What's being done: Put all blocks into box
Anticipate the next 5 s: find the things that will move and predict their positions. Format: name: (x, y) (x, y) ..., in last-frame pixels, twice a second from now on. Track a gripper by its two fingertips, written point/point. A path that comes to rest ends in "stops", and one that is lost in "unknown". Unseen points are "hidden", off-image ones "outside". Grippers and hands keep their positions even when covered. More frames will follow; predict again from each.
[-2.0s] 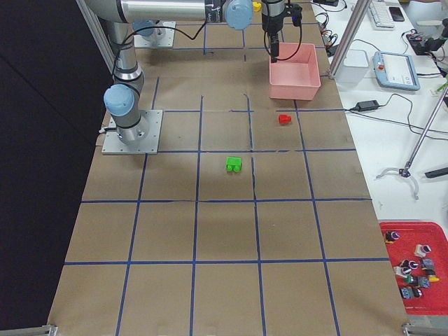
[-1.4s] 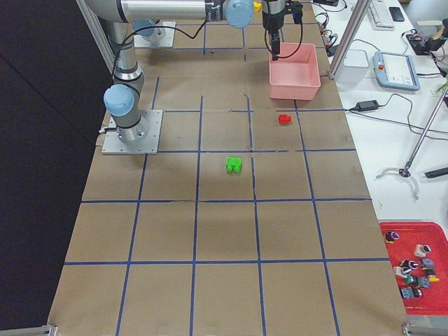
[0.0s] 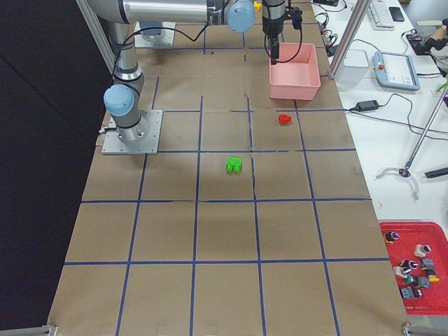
green block: (234, 165) (234, 165) (234, 165) (234, 165) (234, 164) (236, 162) (238, 159) (253, 127) (275, 77) (290, 51) (298, 44)
robot's left gripper: outside outside outside outside (241, 7)/(232, 12) (237, 14)/(228, 18) (235, 15)/(226, 19) (234, 14)/(226, 19) (232, 15)/(229, 17) outside outside
robot's right gripper: (272, 56)/(276, 70) (272, 94)/(274, 111) (256, 135)/(253, 153) (239, 155)/(234, 172) (234, 156)/(228, 173) (232, 160)/(229, 171) (236, 155)/(233, 167) (256, 112)/(258, 122) (272, 70)/(275, 79) (288, 42)/(291, 51) (298, 40)/(302, 49)

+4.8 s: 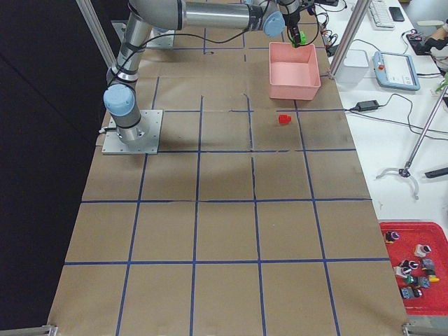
green block: (298, 39) (298, 50) (298, 61) (298, 69) stops
small red block: (284, 119) (284, 119) (284, 119) (284, 119) (284, 119) (284, 119) (284, 119) (284, 119) (285, 111) (287, 96) (290, 81)
long blue block: hidden hidden hidden hidden hidden hidden (287, 46) (283, 62) (281, 69) stops
robot's left gripper: outside outside outside (288, 19)/(290, 23) (291, 47)/(292, 50) (292, 50)/(295, 56) (292, 30)/(297, 39) (290, 16)/(295, 25) outside outside outside
robot's right gripper: (296, 39)/(299, 47) (297, 38)/(302, 50) (293, 49)/(297, 61) (285, 82)/(286, 95) (288, 99)/(288, 112) (288, 104)/(289, 116) (286, 106)/(288, 119) (284, 110)/(286, 123) (285, 115)/(286, 120) (288, 104)/(289, 110) (290, 70)/(292, 75)

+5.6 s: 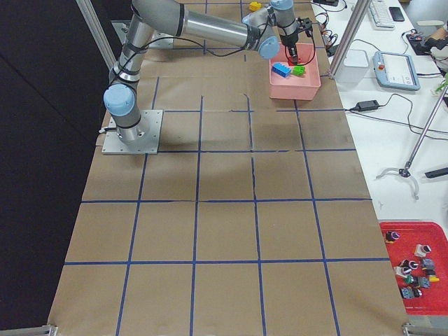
small red block: (294, 61) (294, 81) (299, 82) (304, 84) (308, 85) stops
yellow block: (255, 6) (255, 6) hidden hidden hidden (256, 6) hidden hidden hidden hidden (293, 49)
robot's left gripper: outside/(254, 1) (259, 3)/(252, 9) (260, 4)/(253, 10) (260, 5)/(254, 10) (260, 7)/(255, 11) (260, 7)/(255, 10) outside outside outside/(285, 3) (291, 32)/(296, 37) (293, 46)/(299, 51)
robot's right gripper: (295, 57)/(297, 63) (295, 49)/(299, 62) (283, 44)/(286, 57) (260, 33)/(261, 47) (238, 37)/(238, 51) (231, 39)/(230, 53) stops

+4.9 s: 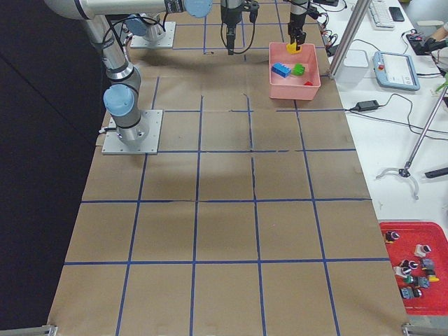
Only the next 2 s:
yellow block: (293, 48) (291, 56) stops
robot's left gripper: (293, 46)/(298, 51) (291, 34)/(300, 41) (278, 6)/(284, 14) outside outside

